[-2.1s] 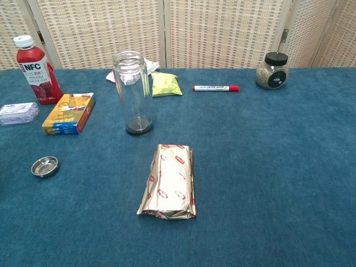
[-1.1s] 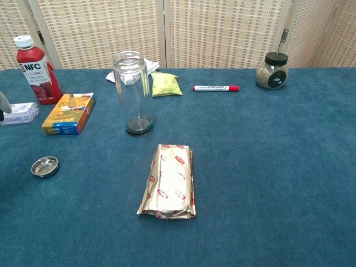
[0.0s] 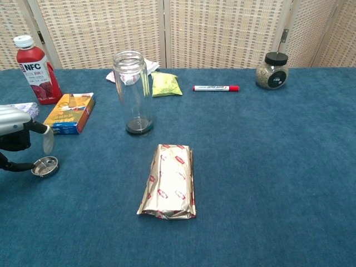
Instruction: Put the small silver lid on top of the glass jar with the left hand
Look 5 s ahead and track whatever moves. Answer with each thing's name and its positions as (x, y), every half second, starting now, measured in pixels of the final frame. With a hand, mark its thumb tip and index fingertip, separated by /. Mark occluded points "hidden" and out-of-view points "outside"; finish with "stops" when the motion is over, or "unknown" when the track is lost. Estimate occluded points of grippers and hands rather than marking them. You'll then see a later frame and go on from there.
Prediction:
small silver strainer lid: (45, 167) (45, 167) (45, 167) (45, 168) (46, 166) (42, 139) (55, 82) (84, 55) (105, 48) (126, 49) (131, 54)
left robot hand: (34, 166)/(47, 154) (40, 169)/(47, 159) (42, 166)/(45, 161) (46, 165)/(43, 162) (47, 162)/(43, 158) (43, 134)/(39, 130) (55, 75)/(50, 71) (85, 47)/(80, 43) (108, 40)/(103, 36) (129, 41)/(125, 37) (134, 46)/(130, 42)

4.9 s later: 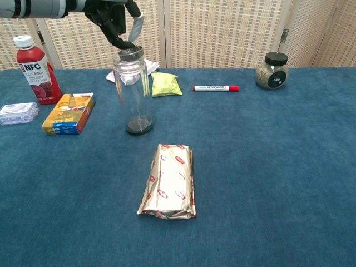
small silver strainer lid: (131, 53) (130, 56) (129, 58) (127, 54) (127, 54) (130, 63) stops
left robot hand: (135, 46)/(131, 41) (130, 48)/(127, 45) (127, 52)/(124, 47) (124, 48)/(121, 45) (122, 51)/(119, 47) (120, 55)/(145, 11) (120, 55)/(138, 33) (119, 73)/(140, 51) (119, 78)/(140, 57) (117, 82)/(139, 63) (118, 85)/(140, 64)

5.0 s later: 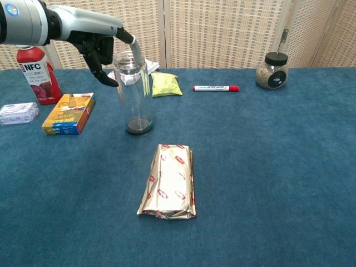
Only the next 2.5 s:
left robot hand: (118, 85)/(140, 64) (114, 82)/(134, 60) (110, 80)/(130, 56) (95, 65)/(114, 39) (21, 73)/(36, 35) outside

